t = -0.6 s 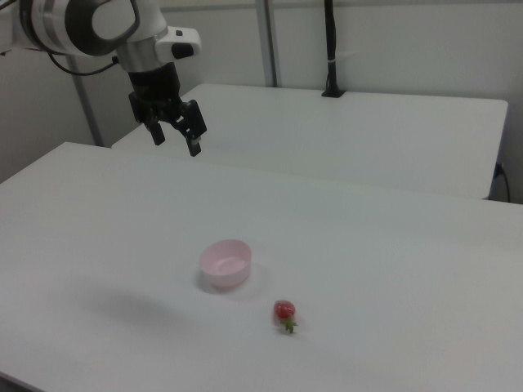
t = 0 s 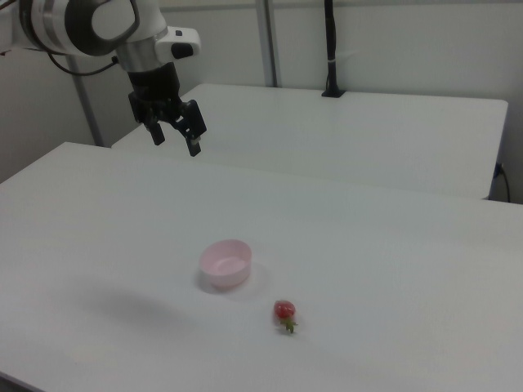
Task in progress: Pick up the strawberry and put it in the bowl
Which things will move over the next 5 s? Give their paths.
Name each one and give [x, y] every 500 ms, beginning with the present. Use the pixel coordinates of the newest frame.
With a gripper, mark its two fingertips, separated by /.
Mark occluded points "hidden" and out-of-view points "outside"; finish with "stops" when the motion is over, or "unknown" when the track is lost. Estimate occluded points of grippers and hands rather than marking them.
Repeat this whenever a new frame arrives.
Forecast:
red strawberry: [285, 314] [285, 314] [285, 314] [285, 314] [285, 314] [280, 309] [275, 303] [265, 292] [238, 263] [224, 259] [238, 260]
black robot gripper: [160, 143]/[195, 154] [202, 197]/[241, 207] [244, 252]/[286, 260] [255, 279]/[293, 283] [266, 305]/[300, 305] [266, 301]/[294, 301] [265, 295]/[288, 295] [259, 282]/[277, 282] [233, 252]/[250, 252] [217, 241]/[234, 243] [212, 234]/[239, 236]

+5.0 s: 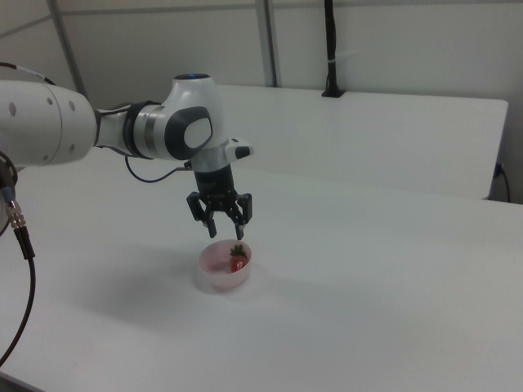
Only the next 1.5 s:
black robot gripper: [213, 236]/[240, 238] [190, 204]/[219, 210] [167, 173]/[198, 182] [145, 143]/[178, 156]

